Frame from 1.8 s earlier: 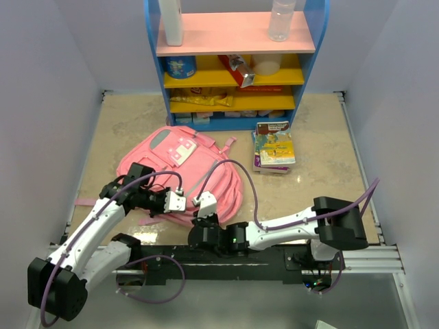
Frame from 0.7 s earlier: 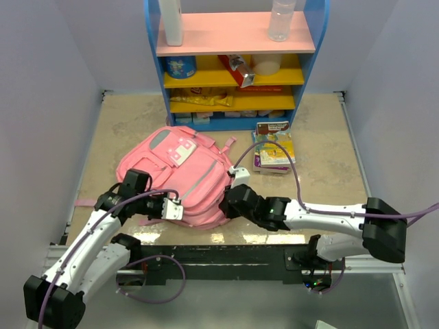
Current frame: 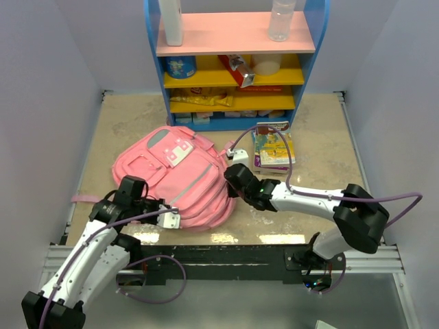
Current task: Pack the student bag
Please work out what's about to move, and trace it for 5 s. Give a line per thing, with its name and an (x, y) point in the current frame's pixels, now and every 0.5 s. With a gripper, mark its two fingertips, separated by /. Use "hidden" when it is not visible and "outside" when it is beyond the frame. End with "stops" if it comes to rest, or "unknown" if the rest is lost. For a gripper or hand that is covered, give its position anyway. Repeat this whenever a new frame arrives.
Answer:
robot's left gripper: (166, 211)/(166, 212) (177, 186)/(180, 211) (187, 185)/(187, 210) (200, 177)/(206, 201) (198, 182)/(205, 199) (201, 185)/(205, 197) (202, 187)/(205, 194) (204, 192)/(204, 192) (205, 196)/(205, 196) (205, 194)/(207, 212) (205, 198)/(205, 198)
robot's right gripper: (229, 184)/(230, 184) (227, 191)/(227, 190) (222, 198)/(222, 198) (219, 200)/(219, 200) (218, 201)/(218, 201) (217, 202)/(217, 202) (215, 204)/(215, 204) (216, 205)/(216, 205) (217, 208)/(217, 207) stops

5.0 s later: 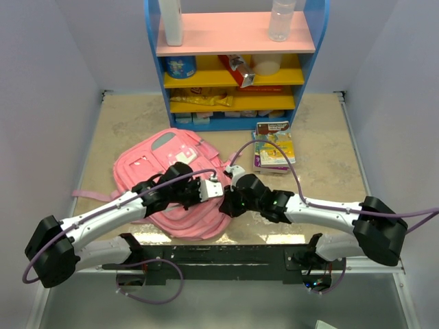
pink backpack: (174, 184) (176, 189) (177, 194) (179, 197) (179, 197) (171, 194) (167, 193) (167, 193) (167, 193) (168, 191) (168, 187)
robot's left gripper: (205, 199)/(205, 199) (199, 212)/(199, 212) (195, 218)/(195, 218) (196, 216)/(196, 216) (191, 212)/(191, 212) (177, 200)/(177, 200) (173, 197)/(173, 197) (170, 194)/(170, 194) (168, 194)/(168, 194) (173, 196)/(173, 196) (176, 190)/(176, 190)
robot's right gripper: (221, 208)/(221, 208) (228, 195)/(228, 195) (215, 174)/(215, 174) (215, 168)/(227, 162) (232, 186)/(244, 179) (224, 188)/(232, 181) (218, 186)/(225, 173) (220, 195)/(225, 180) (218, 194)/(219, 191) (220, 187)/(221, 185) (222, 193)/(226, 187)

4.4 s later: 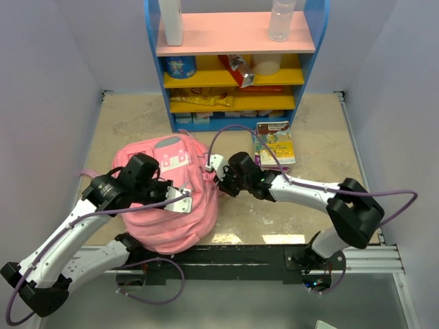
pink backpack: (167, 193) (169, 187) (164, 190) (163, 190) (163, 189) (163, 189) (163, 189) (166, 189) (170, 185) (178, 180) (184, 178)
robot's left gripper: (171, 196)/(171, 196) (177, 190)/(177, 190) (169, 193)/(169, 193) (167, 192)/(167, 192) (166, 188)/(166, 188) (166, 188)/(166, 188) (166, 189)/(166, 189) (166, 189)/(166, 189) (173, 187)/(173, 187) (179, 186)/(179, 186) (190, 182)/(190, 182)
robot's right gripper: (220, 188)/(221, 186) (221, 191)/(222, 189) (219, 185)/(228, 175) (218, 189)/(225, 179) (215, 191)/(222, 183) (215, 194)/(219, 188) (212, 189)/(215, 186) (215, 187)/(216, 187) (219, 198)/(219, 198) (220, 209)/(220, 208) (209, 228)/(209, 228)

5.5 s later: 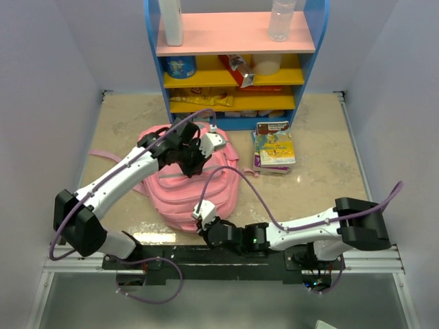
pink backpack: (190, 176) (195, 177) (198, 176) (200, 175) (204, 174) (195, 177) (182, 178) (176, 184) (170, 191) (177, 185) (182, 180)
robot's left gripper: (201, 171)/(201, 171) (217, 170)/(217, 170) (218, 159)/(218, 159) (219, 157)/(219, 157) (214, 142)/(214, 142) (198, 144)/(198, 144) (182, 162)/(182, 162) (178, 165)/(178, 165) (169, 168)/(169, 168) (192, 163)/(192, 163) (194, 161)/(194, 161)
robot's right gripper: (198, 230)/(198, 230) (187, 237)/(188, 237) (180, 228)/(180, 228) (165, 209)/(165, 209) (174, 215)/(183, 205) (205, 215)/(215, 212) (238, 184)/(247, 185) (257, 143)/(278, 151) (274, 157)/(292, 171) (274, 161)/(287, 178) (277, 157)/(290, 174)

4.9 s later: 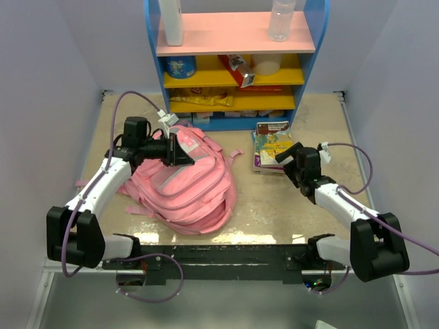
robot's right gripper: (277, 156)/(290, 173) (279, 154)/(292, 171) (282, 152)/(289, 165) (286, 150)/(293, 162) (288, 154)/(292, 163) (287, 156)/(296, 174) (286, 154)/(292, 171) (284, 152)/(289, 167) (283, 152)/(288, 164) (284, 150)/(287, 162) (285, 149)/(288, 159)

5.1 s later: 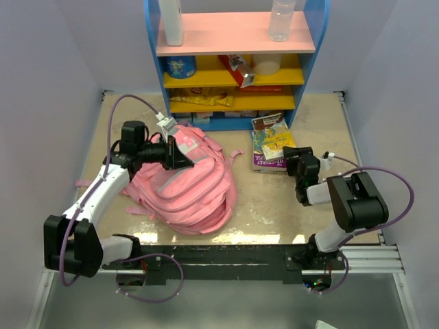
pink backpack: (182, 180) (182, 180) (183, 180) (184, 179) (184, 178) (184, 177) (183, 177) (176, 177) (173, 178) (175, 177) (182, 176)
yellow paperback book: (274, 137) (276, 136) (274, 152) (266, 172) (258, 176) (234, 180) (211, 178) hidden hidden (200, 171) (206, 171)
robot's left gripper: (194, 163)/(194, 163) (194, 163)/(194, 163) (193, 158)/(193, 158) (193, 149)/(193, 149) (193, 146)/(193, 146) (194, 144)/(194, 144) (191, 142)/(191, 142) (187, 141)/(187, 141) (187, 141)/(187, 141) stops
robot's right gripper: (284, 147)/(287, 157) (286, 145)/(287, 147) (290, 153)/(291, 155) (282, 181)/(283, 183) (275, 173)/(277, 175) (247, 178)/(249, 180) (223, 170)/(225, 172) (209, 167)/(210, 169) (207, 168)/(208, 170) (206, 155)/(213, 164) (216, 153)/(233, 159)

